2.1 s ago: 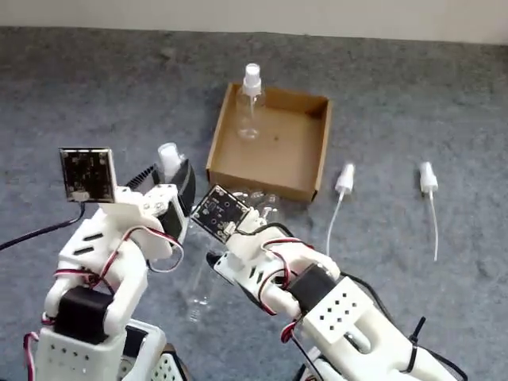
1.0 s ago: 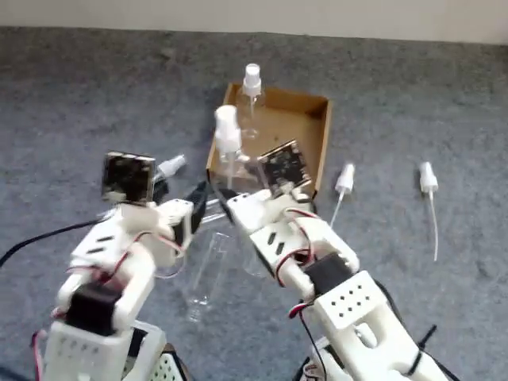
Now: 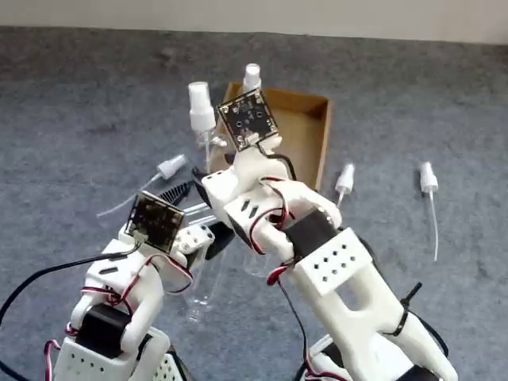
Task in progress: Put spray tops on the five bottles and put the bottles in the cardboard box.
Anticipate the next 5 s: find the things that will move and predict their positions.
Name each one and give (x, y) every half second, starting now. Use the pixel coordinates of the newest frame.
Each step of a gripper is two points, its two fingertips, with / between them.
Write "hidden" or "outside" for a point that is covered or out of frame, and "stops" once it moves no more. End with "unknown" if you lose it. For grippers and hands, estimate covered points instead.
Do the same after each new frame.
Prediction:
clear plastic bottle: (216, 163) (232, 168) (268, 145) (307, 102) (304, 100) (300, 107) (300, 109) (304, 113) hidden hidden hidden
white spray top: (204, 116) (229, 124) (274, 103) (319, 62) (317, 64) (310, 72) (308, 73) (314, 80) (317, 81) (317, 80) hidden
left gripper: (193, 182)/(237, 223) (195, 177)/(242, 218) (193, 175)/(244, 210) (187, 178)/(241, 203) stops
right gripper: (193, 169)/(228, 154) (209, 168)/(247, 153) (246, 143)/(284, 132) (288, 98)/(324, 94) (289, 88)/(322, 88) (286, 95)/(317, 95) (284, 100)/(316, 99) (287, 108)/(320, 106) (287, 114)/(327, 110) (289, 104)/(335, 100) (306, 88)/(352, 86)

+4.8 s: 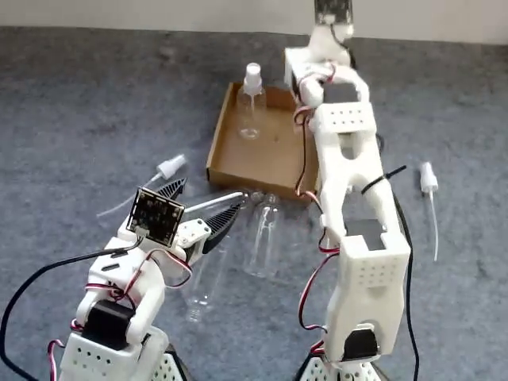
white spray top: (430, 194) (430, 194) (430, 194) (430, 194) hidden hidden hidden (176, 210) (162, 222) stops
left gripper: (187, 178)/(241, 203) (187, 178)/(241, 203) (187, 178)/(241, 203) (187, 179)/(241, 204) (188, 180)/(241, 206) (114, 196)/(171, 198) (80, 213)/(134, 209) (82, 214)/(136, 211) stops
right gripper: (293, 87)/(339, 84) (325, 89)/(371, 89) (414, 137)/(452, 149) (413, 171)/(446, 181) (414, 179)/(435, 185) (382, 178)/(401, 182) (253, 186)/(271, 179) (163, 195)/(181, 185) (167, 184)/(195, 170) (297, 184)/(333, 179) (333, 182)/(368, 183)

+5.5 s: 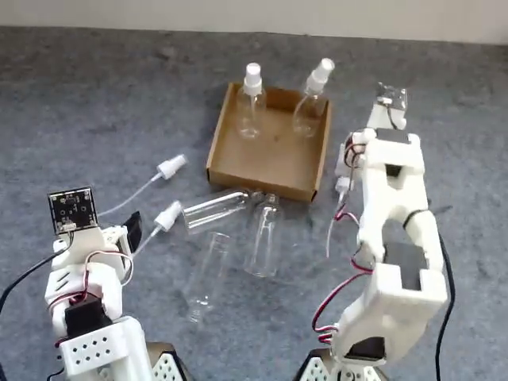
white spray top: (341, 194) (344, 199) (289, 197) (169, 199) (165, 204) (160, 208) stops
clear plastic bottle: (264, 237) (264, 237) (264, 237) (264, 237) (264, 237) (264, 237) (265, 237) (269, 239) (287, 253) (354, 251) (396, 246)
left gripper: (84, 214)/(139, 211) (84, 214)/(139, 211) (84, 214)/(139, 211) (84, 214)/(139, 211) (85, 215)/(140, 213) (86, 216)/(140, 214) (87, 217)/(141, 214) (87, 217)/(141, 214) (89, 217)/(143, 214) (100, 214)/(153, 216) (117, 196)/(162, 197)
right gripper: (338, 179)/(370, 183) (336, 185)/(355, 187) (279, 177)/(299, 175) (167, 187)/(187, 179) (202, 204)/(229, 195) (236, 220)/(271, 210) (252, 233)/(286, 223) (255, 238)/(285, 230) (270, 254)/(299, 246) (331, 253)/(362, 248) (371, 250)/(403, 245)

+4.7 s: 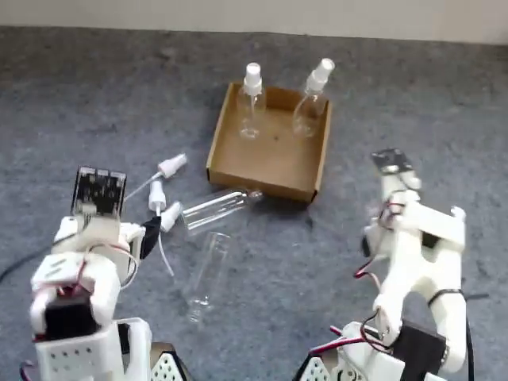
white spray top: (159, 210) (159, 210) (148, 202) (137, 194) (136, 202) (141, 222) (146, 241) (123, 187) (106, 143) (116, 143) (121, 143)
clear plastic bottle: (392, 244) (398, 248) (399, 248) (399, 249) hidden hidden hidden hidden (218, 244) (212, 251) (215, 254)
left gripper: (107, 213)/(160, 217) (123, 184)/(164, 184) (125, 180)/(158, 182) (126, 176)/(152, 180) (130, 186)/(153, 191) (136, 204)/(158, 209) (141, 223)/(163, 228) (108, 169)/(136, 164) (83, 125)/(117, 113) (94, 126)/(125, 112) (99, 126)/(131, 114)
right gripper: (365, 246)/(398, 244) (375, 252)/(406, 246) (375, 253)/(406, 247) (375, 254)/(406, 248) (376, 247)/(406, 241) (376, 234)/(406, 230) (377, 221)/(406, 218) (278, 236)/(307, 223) (197, 250)/(225, 228) (191, 255)/(218, 234) (194, 260)/(221, 238)

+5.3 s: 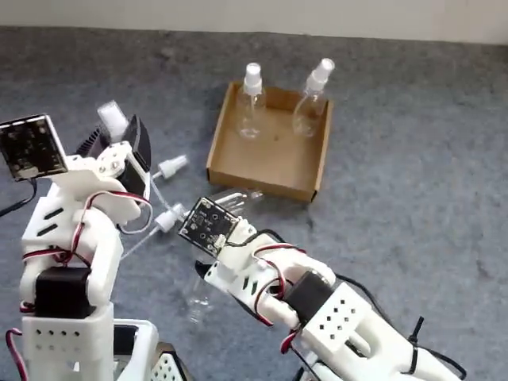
white spray top: (125, 144) (129, 163) (128, 154) (128, 152) (128, 150) (129, 148) (167, 174) (184, 183) (204, 171) (245, 113) (220, 96)
clear plastic bottle: (216, 256) (216, 256) (216, 256) (216, 256) (216, 256) (216, 256) (218, 247) (221, 237) (230, 215) (252, 157) (230, 139)
left gripper: (102, 126)/(135, 114) (109, 145)/(137, 135) (106, 137)/(136, 125) (106, 133)/(137, 123) (107, 131)/(138, 121) (108, 129)/(139, 120) (147, 162)/(179, 156) (166, 172)/(198, 167) (171, 172)/(206, 169) (164, 170)/(207, 176) (180, 172)/(239, 194)
right gripper: (196, 263)/(222, 240) (196, 263)/(222, 240) (196, 263)/(222, 240) (196, 263)/(222, 240) (196, 263)/(222, 240) (196, 263)/(222, 240) (204, 255)/(230, 233) (201, 245)/(230, 221) (202, 220)/(236, 197) (225, 150)/(263, 135) (200, 131)/(238, 120)

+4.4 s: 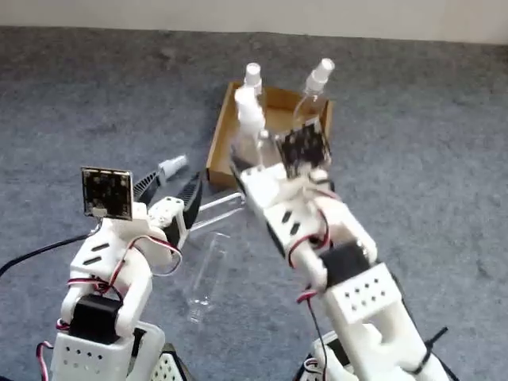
white spray top: (252, 119) (217, 90) (231, 121) (241, 111) (250, 91) (243, 100) (241, 106) (240, 108) hidden hidden (242, 110)
clear plastic bottle: (257, 163) (231, 133) (225, 159) (234, 148) (248, 129) (242, 138) (240, 143) stops
left gripper: (160, 170)/(199, 171) (179, 173)/(240, 194) (181, 166)/(237, 196) (162, 162)/(205, 180) (138, 159)/(167, 160) (138, 159)/(167, 160) (138, 159)/(167, 160) (138, 159)/(167, 160) (138, 159)/(167, 160) (138, 159)/(167, 160) (132, 160)/(163, 160)
right gripper: (231, 156)/(269, 140) (199, 128)/(237, 117) (202, 146)/(241, 134) (215, 136)/(252, 125) (232, 119)/(264, 110) (225, 127)/(257, 117) (224, 134)/(256, 124) (222, 138)/(256, 127) (222, 139)/(259, 127) (223, 133)/(262, 121) (223, 149)/(263, 137)

